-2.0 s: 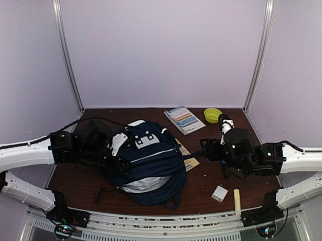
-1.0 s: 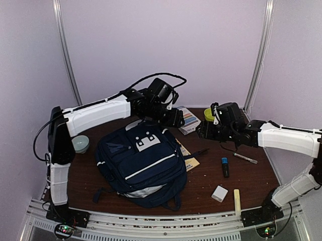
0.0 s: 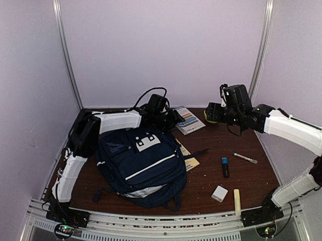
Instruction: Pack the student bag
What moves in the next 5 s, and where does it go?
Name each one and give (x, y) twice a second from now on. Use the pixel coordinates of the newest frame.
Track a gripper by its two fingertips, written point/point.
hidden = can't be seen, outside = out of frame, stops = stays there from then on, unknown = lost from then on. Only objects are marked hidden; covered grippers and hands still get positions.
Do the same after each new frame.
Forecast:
left gripper: (182, 122)/(185, 119) (161, 103)/(159, 100) (152, 113)/(151, 108) (143, 122)/(143, 117) (135, 132)/(136, 126) (131, 143)/(133, 137) (129, 155)/(131, 150) (128, 168)/(130, 164) (128, 181)/(129, 173) (131, 189)/(132, 182) (130, 198)/(132, 194)
right gripper: (207, 118)/(206, 110) (177, 100)/(176, 95) (179, 99)/(178, 93) (181, 98)/(180, 92) (184, 99)/(182, 93) (187, 108)/(184, 100) (186, 118)/(182, 109) (182, 129)/(178, 120) (182, 133)/(178, 123) (179, 132)/(175, 122) (179, 133)/(175, 122)

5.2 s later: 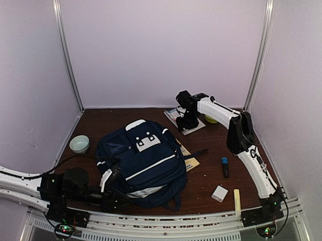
left gripper: (129, 202)/(131, 198) (131, 198)/(132, 195) (130, 197)/(132, 192) (129, 194)/(133, 188) (153, 157)/(156, 149) (183, 119)/(184, 114) (182, 122)/(185, 117) (182, 126)/(186, 119) (183, 127)/(187, 120) stops
right gripper: (180, 132)/(177, 122) (183, 132)/(178, 122) (183, 127)/(181, 117) (183, 116)/(184, 108) (188, 112)/(190, 105) (193, 113)/(195, 106) (200, 119)/(201, 112) (207, 125)/(208, 117) (210, 129)/(213, 121) (212, 133)/(215, 125) (213, 132)/(216, 125)

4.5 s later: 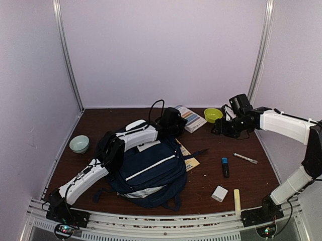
white book with colored stripes: (186, 118) (186, 118) (187, 118) (187, 117) (187, 117) (187, 117) (187, 117) (187, 117) (187, 117) (187, 119) (190, 124)
left gripper: (183, 128)/(187, 122) (183, 128)/(188, 121) (184, 129)/(188, 121) (187, 131)/(190, 122) (190, 135)/(193, 126) (189, 136)/(192, 127) (185, 137)/(189, 128) (187, 122)/(188, 116) (172, 110)/(167, 106) (143, 135)/(140, 127) (142, 140)/(141, 132)
right gripper: (212, 133)/(215, 125) (213, 132)/(216, 125) (214, 132)/(217, 124) (215, 132)/(218, 124) (216, 130)/(219, 122) (218, 128)/(220, 121) (220, 126)/(223, 119) (222, 123)/(223, 117) (210, 109)/(210, 105) (188, 109)/(191, 103) (185, 128)/(179, 121)

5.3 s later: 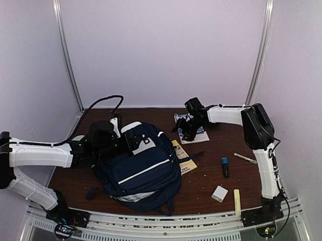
white book with colored stripes: (191, 128) (193, 142) (195, 143) (195, 143) (196, 143) (199, 144) (202, 145) (210, 143) (216, 127) (229, 118) (219, 99)
left gripper: (141, 144)/(141, 136) (139, 146)/(139, 138) (176, 138)/(173, 131) (190, 143)/(187, 136) (195, 145)/(192, 138) (196, 143)/(193, 137) (196, 145)/(194, 138) (207, 141)/(205, 137) (217, 123)/(216, 120) (223, 118)/(222, 116) (211, 100)/(210, 98)
right gripper: (183, 140)/(172, 132) (195, 158)/(185, 150) (215, 143)/(204, 138) (220, 141)/(208, 134) (218, 144)/(206, 138) (217, 150)/(206, 146) (218, 156)/(209, 152) (220, 152)/(214, 148) (224, 136)/(226, 132) (242, 146)/(244, 138) (239, 135)/(243, 132)

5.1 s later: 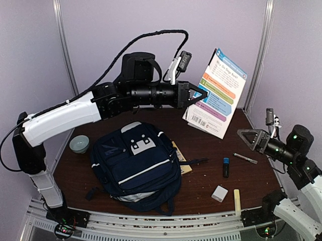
white book with colored stripes: (216, 94) (217, 94) (211, 84) (219, 92) (226, 105) (231, 131) (222, 143) (227, 145) (230, 147) (231, 150) (223, 152)
left gripper: (207, 94)/(206, 93) (209, 97)/(208, 95) (198, 90)/(197, 88) (187, 119)/(184, 116) (170, 149)/(173, 142) (151, 183)/(158, 176) (138, 195)/(150, 190) (147, 197)/(160, 191) (158, 191)/(170, 185) (158, 188)/(170, 182) (155, 178)/(161, 175)
right gripper: (237, 132)/(242, 131) (224, 125)/(230, 123) (217, 106)/(220, 105) (224, 111)/(226, 110) (231, 122)/(233, 120) (237, 145)/(239, 144) (230, 156)/(232, 154) (235, 158)/(237, 157) (238, 161)/(240, 159) (239, 163)/(241, 161) (232, 164)/(234, 162)

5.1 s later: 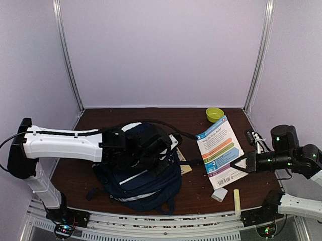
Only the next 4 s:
white book with colored stripes: (221, 153) (195, 178) (213, 169) (222, 164) (212, 169) (186, 181) (164, 178) (149, 166) hidden
left gripper: (154, 176)/(158, 173) (151, 166)/(154, 165) (159, 181)/(168, 176) (163, 188)/(172, 182) (158, 179)/(162, 177) (149, 165)/(152, 163) (147, 165)/(150, 164) stops
right gripper: (230, 164)/(232, 163) (207, 186)/(209, 184) (222, 179)/(224, 177) (230, 175)/(232, 173) (220, 178)/(222, 176) (195, 188)/(197, 186) (169, 182)/(171, 180) (152, 165)/(154, 163) (150, 159)/(152, 157)

